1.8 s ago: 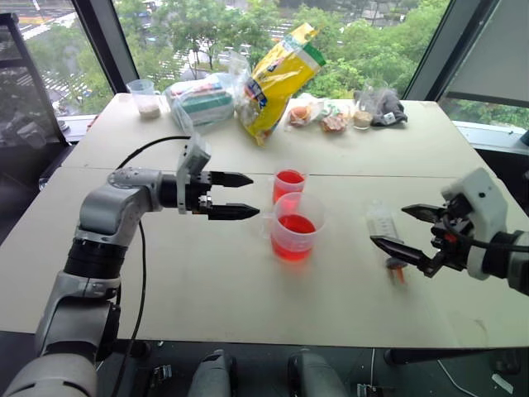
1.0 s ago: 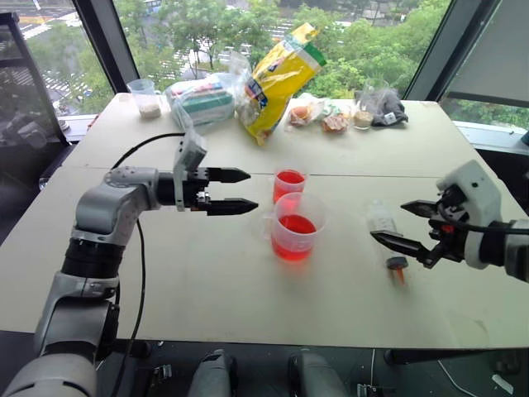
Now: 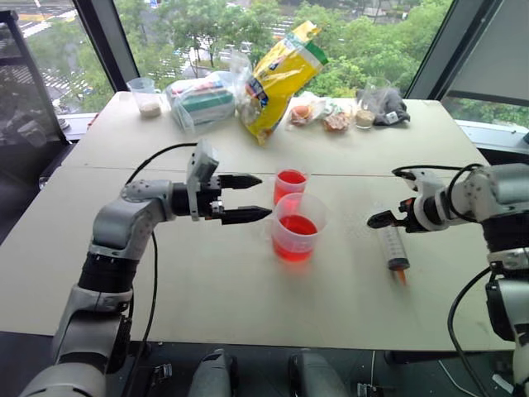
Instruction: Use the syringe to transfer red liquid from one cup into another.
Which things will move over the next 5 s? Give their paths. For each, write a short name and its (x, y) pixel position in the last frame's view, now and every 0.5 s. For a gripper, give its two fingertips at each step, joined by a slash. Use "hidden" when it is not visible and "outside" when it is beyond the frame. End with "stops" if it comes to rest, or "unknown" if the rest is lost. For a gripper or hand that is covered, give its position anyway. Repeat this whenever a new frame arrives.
clear syringe with orange tip: (390, 239) (388, 237) (371, 147) (335, 141) (310, 195) (303, 210) (302, 213) (306, 210) (307, 208) (306, 206) (305, 204)
left gripper: (273, 212)/(263, 181) (271, 205)/(260, 175) (272, 197)/(263, 167) (274, 190)/(268, 159) (274, 188)/(269, 157) (287, 177)/(281, 145) (305, 182)/(298, 149) (317, 177)/(312, 162) (319, 172)/(316, 167) (316, 168)/(312, 162) (313, 161)/(309, 156)
right gripper: (367, 223)/(392, 218) (366, 227)/(382, 216) (350, 132)/(380, 127) (316, 129)/(351, 125) (292, 186)/(321, 179) (286, 200)/(313, 192) (285, 205)/(311, 197) (289, 203)/(316, 195) stops

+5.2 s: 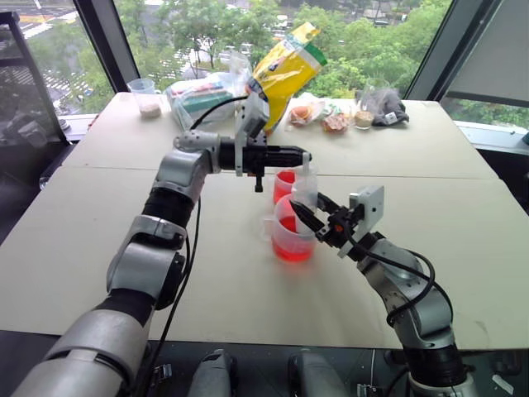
clear syringe with orange tip: (305, 203) (303, 200) (303, 184) (305, 163) (325, 83) (312, 114) (308, 114) (302, 122) stops
left gripper: (312, 158)/(308, 153) (310, 156)/(308, 147) (288, 165)/(279, 138) (274, 174)/(264, 145) (264, 165)/(250, 137) (288, 116)/(272, 85) (324, 96)/(306, 65) (330, 99)/(308, 72) (318, 79)/(313, 75) (317, 82)/(312, 78) (316, 85)/(311, 80)
right gripper: (289, 199)/(315, 191) (288, 199)/(313, 191) (287, 183)/(313, 174) (286, 162)/(316, 153) (305, 77)/(337, 72) (296, 107)/(322, 102) (293, 108)/(318, 101) (286, 116)/(312, 110) stops

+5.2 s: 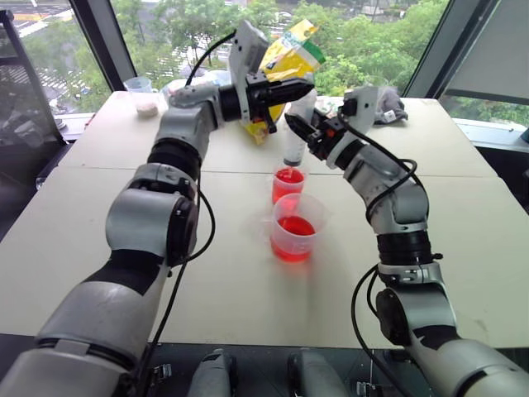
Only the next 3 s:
clear syringe with orange tip: (299, 125) (303, 117) (307, 110) (343, 132) (391, 196) (389, 235) (386, 237)
left gripper: (315, 86)/(310, 81) (300, 97)/(292, 87) (281, 114)/(269, 97) (273, 146)/(259, 123) (277, 184)/(265, 158) (275, 196)/(264, 169) (269, 204)/(258, 177)
right gripper: (284, 113)/(312, 108) (288, 106)/(315, 100) (292, 99)/(320, 93) (325, 120)/(349, 114) (372, 183)/(387, 174) (368, 213)/(388, 203) (364, 196)/(395, 182)

